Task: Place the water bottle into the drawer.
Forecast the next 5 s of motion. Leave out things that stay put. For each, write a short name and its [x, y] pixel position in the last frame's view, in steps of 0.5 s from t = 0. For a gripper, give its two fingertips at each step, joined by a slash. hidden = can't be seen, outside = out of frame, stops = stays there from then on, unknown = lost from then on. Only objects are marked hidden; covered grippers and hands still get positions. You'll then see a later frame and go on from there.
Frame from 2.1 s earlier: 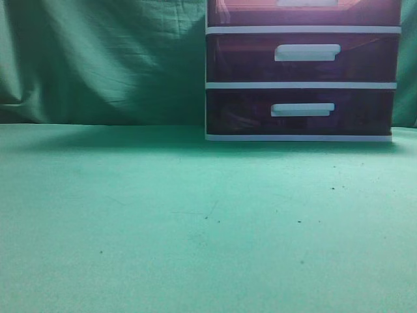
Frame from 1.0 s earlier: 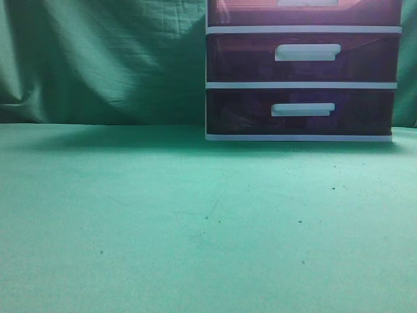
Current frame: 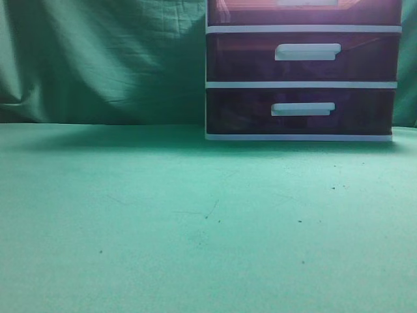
clear plastic water bottle: hidden [12, 2] [15, 14] [16, 18] [21, 11] [27, 3] hidden hidden hidden hidden hidden

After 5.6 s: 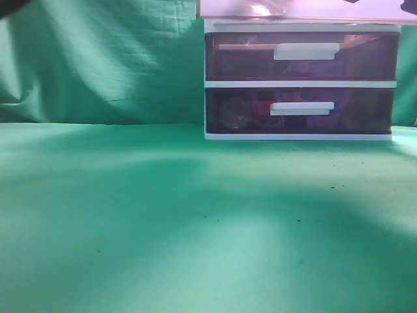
clear plastic water bottle: [264, 8] [254, 8] [254, 8] [290, 9] [330, 10] [335, 10] [336, 7] [331, 9] [327, 12] [325, 13] [324, 14]
black robot gripper: [352, 2]/[403, 7] [352, 3]/[401, 7] [352, 4]/[400, 8] [352, 4]/[400, 8] [352, 4]/[399, 8] [350, 2]/[395, 5] outside outside [316, 2]/[352, 6] [308, 2]/[340, 12] [300, 3]/[328, 18]

